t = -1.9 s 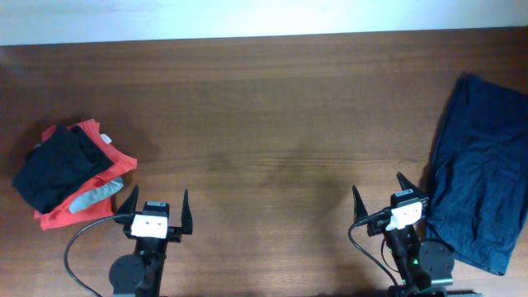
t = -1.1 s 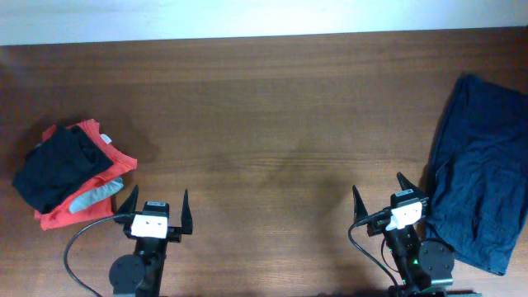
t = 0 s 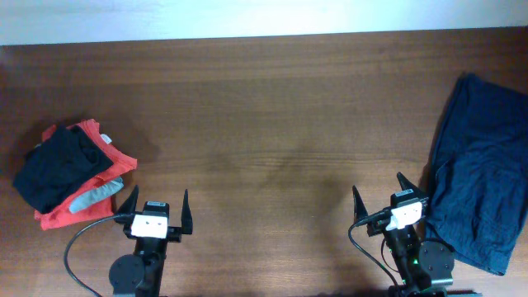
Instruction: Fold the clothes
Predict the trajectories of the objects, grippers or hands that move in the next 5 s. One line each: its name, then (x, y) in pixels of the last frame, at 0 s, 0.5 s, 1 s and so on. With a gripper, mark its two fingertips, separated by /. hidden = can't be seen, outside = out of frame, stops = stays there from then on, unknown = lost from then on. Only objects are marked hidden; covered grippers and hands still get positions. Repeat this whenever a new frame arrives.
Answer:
navy blue shorts: (482, 172) (482, 172) (482, 172) (482, 172) (482, 172) (480, 172) (428, 161) (393, 154) (392, 154) (375, 157) (346, 162)
robot's left gripper: (140, 187)/(185, 191) (140, 187)/(185, 191) (138, 190)/(184, 193) (147, 173)/(192, 181) (164, 175)/(204, 183) (164, 175)/(204, 183) (164, 171)/(204, 179) (164, 170)/(204, 178) (165, 171)/(205, 178) (165, 171)/(205, 178) (168, 162)/(207, 171)
robot's right gripper: (355, 187)/(397, 174) (354, 187)/(395, 175) (361, 189)/(404, 180) (381, 174)/(428, 175) (411, 186)/(451, 205) (424, 209)/(439, 217) (349, 164)/(361, 169) (284, 142)/(310, 139) (345, 161)/(353, 160) (310, 176)/(318, 174) (277, 183)/(293, 175)

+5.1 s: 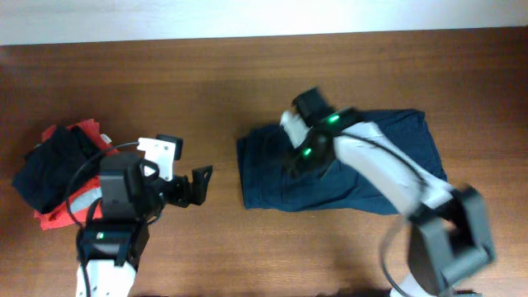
navy blue shorts: (341, 163) (341, 163) (342, 163) (339, 163) (324, 161) (309, 159) (297, 158) (295, 158) (234, 151) (280, 151) (281, 150)
robot's left gripper: (174, 160)/(212, 168) (223, 187)/(254, 185) (233, 193)/(259, 181) (253, 191)/(267, 185) (228, 177)/(228, 177) (196, 174)/(203, 170) (195, 175)/(212, 168) (202, 168)/(202, 168) (156, 137)/(156, 137) (247, 146)/(247, 146) (214, 130)/(214, 130)
robot's right gripper: (287, 165)/(306, 157) (356, 133)/(387, 129) (358, 133)/(389, 130) (358, 134)/(389, 131) (376, 135)/(410, 136) (385, 147)/(421, 151) stops

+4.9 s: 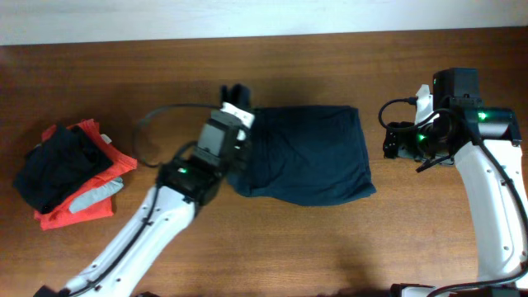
navy blue shorts: (298, 153) (214, 142) (248, 139) (282, 132) (302, 128) (298, 128) (287, 128) (281, 128) (283, 129) (285, 131) (287, 132)
robot's left gripper: (233, 137)/(233, 137) (140, 124)/(140, 124) (204, 124)/(204, 124) (254, 116)/(254, 116) (260, 118)/(260, 118) (259, 117)/(259, 117) (227, 106)/(227, 106) (264, 119)/(264, 119) (293, 126)/(293, 126) (293, 127)/(293, 127) (299, 127)/(304, 129)
robot's right gripper: (385, 147)/(421, 152) (385, 147)/(421, 152) (383, 147)/(420, 152) (383, 148)/(419, 153) (369, 146)/(369, 146) (349, 156)/(349, 156) (322, 162)/(322, 162) (313, 163)/(313, 163) (312, 164)/(313, 163) (320, 160)/(327, 159) (346, 136)/(354, 135)

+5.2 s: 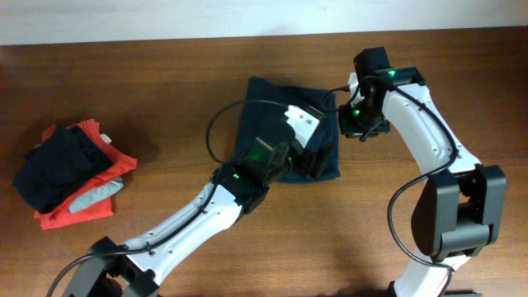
navy blue shorts: (288, 133) (288, 133) (287, 132) (287, 132) (310, 123) (341, 111) (341, 114) (324, 124) (306, 134) (331, 117) (336, 115)
robot's left gripper: (305, 125)/(332, 144) (227, 118)/(259, 126) (217, 121)/(249, 127) (216, 122)/(248, 129) (216, 123)/(248, 130) (215, 124)/(248, 131) stops
robot's right gripper: (347, 133)/(354, 133) (331, 139)/(341, 139) (308, 172)/(317, 174) (298, 171)/(299, 171) (326, 118)/(326, 118) (393, 122)/(393, 122) (384, 122)/(394, 122) (349, 159)/(358, 159) (301, 177)/(301, 177) (357, 119)/(357, 119) (377, 137)/(408, 138)

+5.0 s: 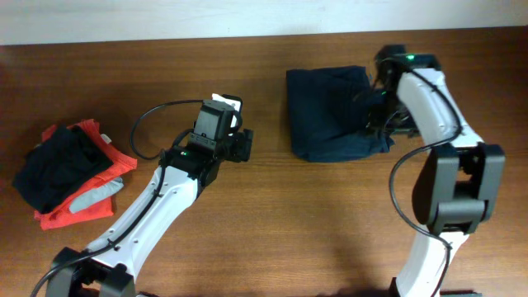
navy blue shorts: (337, 115) (337, 115) (337, 116) (332, 118) (299, 128) (336, 67) (347, 67) (354, 68) (352, 68) (332, 109) (309, 143)
robot's left gripper: (214, 128)/(247, 135) (214, 128)/(247, 135) (214, 128)/(247, 136) (214, 128)/(246, 135) (209, 130)/(242, 137) (208, 131)/(241, 138) (208, 131)/(241, 138) (208, 131)/(241, 138) (208, 130)/(242, 137) (208, 130)/(242, 137) (199, 129)/(233, 134)
robot's right gripper: (378, 135)/(409, 135) (369, 112)/(397, 118) (362, 112)/(387, 118) (371, 120)/(371, 120) (315, 122)/(315, 122) (351, 42)/(353, 41) (379, 49)/(383, 49) (371, 57)/(402, 55) (339, 83)/(362, 81) (319, 135)/(343, 130) (290, 167)/(318, 156)

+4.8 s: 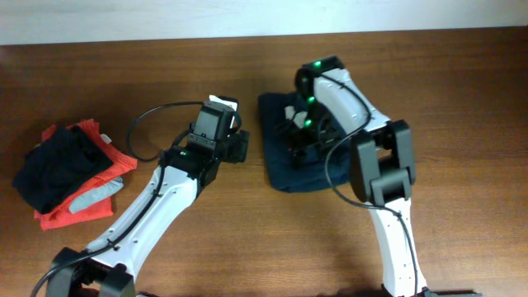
navy blue shorts: (309, 143) (309, 143) (309, 143) (278, 141) (251, 142) (251, 142) (252, 140) (256, 136) (182, 111) (76, 116) (58, 135)
robot's left gripper: (207, 130)/(241, 137) (208, 129)/(241, 138) (223, 136)/(256, 147) (220, 144)/(255, 154) (206, 152)/(243, 157) (199, 189)/(229, 166) (209, 189)/(228, 164) (226, 155)/(227, 155) (165, 129)/(167, 129) (78, 135)/(81, 134) (36, 165)/(39, 162)
robot's right gripper: (296, 168)/(319, 159) (307, 125)/(342, 113) (367, 147)/(375, 147) (320, 172)/(326, 171) (297, 172)/(304, 171) (335, 137)/(344, 136) (336, 138)/(345, 137) stops

